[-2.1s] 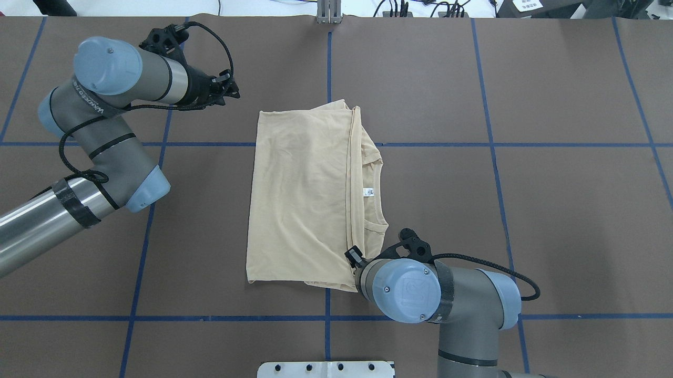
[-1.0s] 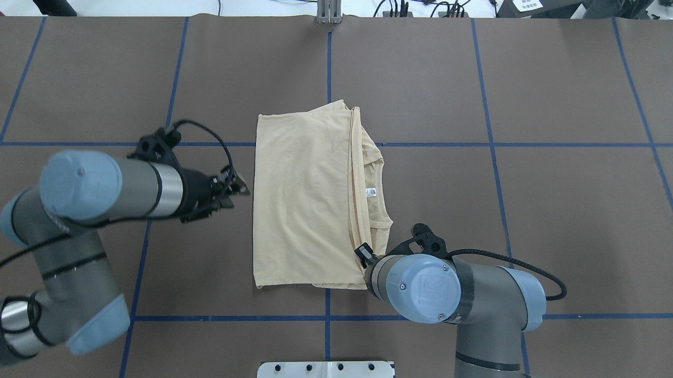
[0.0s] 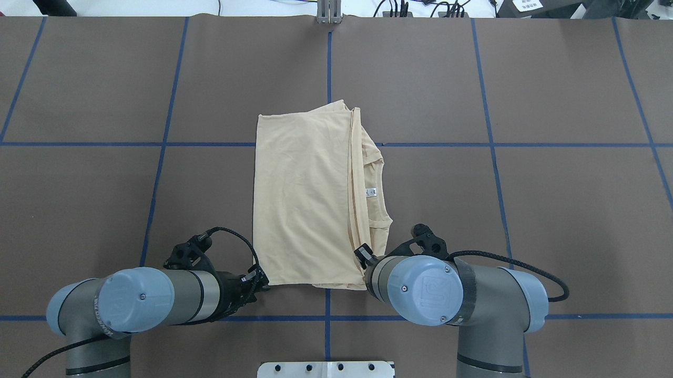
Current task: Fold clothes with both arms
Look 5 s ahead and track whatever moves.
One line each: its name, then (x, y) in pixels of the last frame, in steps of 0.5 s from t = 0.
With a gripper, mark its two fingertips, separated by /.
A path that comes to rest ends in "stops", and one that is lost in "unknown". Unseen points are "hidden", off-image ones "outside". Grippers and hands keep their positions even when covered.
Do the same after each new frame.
beige shirt: (317, 198) (317, 198) (317, 198) (318, 201) (322, 203) (326, 195) (324, 181) (320, 174) (318, 168) stops
robot's left gripper: (255, 296)/(267, 285) (255, 290)/(267, 280) (259, 287)/(263, 283) (263, 284)/(263, 283) (262, 285)/(262, 285) (260, 198)/(260, 198) (261, 139)/(262, 139) (261, 129)/(262, 129) (258, 128)/(258, 128) (255, 127)/(256, 127) (240, 116)/(250, 109)
robot's right gripper: (370, 272)/(371, 274) (370, 272)/(371, 273) (371, 272)/(372, 273) (372, 272)/(373, 273) (385, 276)/(386, 278) (386, 204)/(387, 206) (367, 141)/(368, 142) (365, 120)/(366, 122) (353, 111)/(359, 118) (354, 107)/(365, 120) (371, 76)/(395, 102)

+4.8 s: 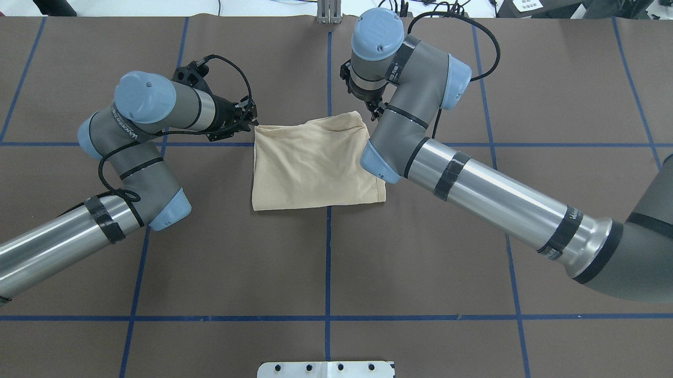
robot's left gripper: (250, 126)/(256, 122) (229, 103)/(239, 95) (184, 105)/(196, 100) (110, 110)/(124, 109) (11, 121)/(44, 127) outside outside outside outside outside outside
robot's right gripper: (355, 93)/(375, 116) (399, 64)/(425, 88) (476, 56)/(509, 74) (541, 52)/(580, 67) (606, 86)/(651, 93) outside outside outside outside outside outside

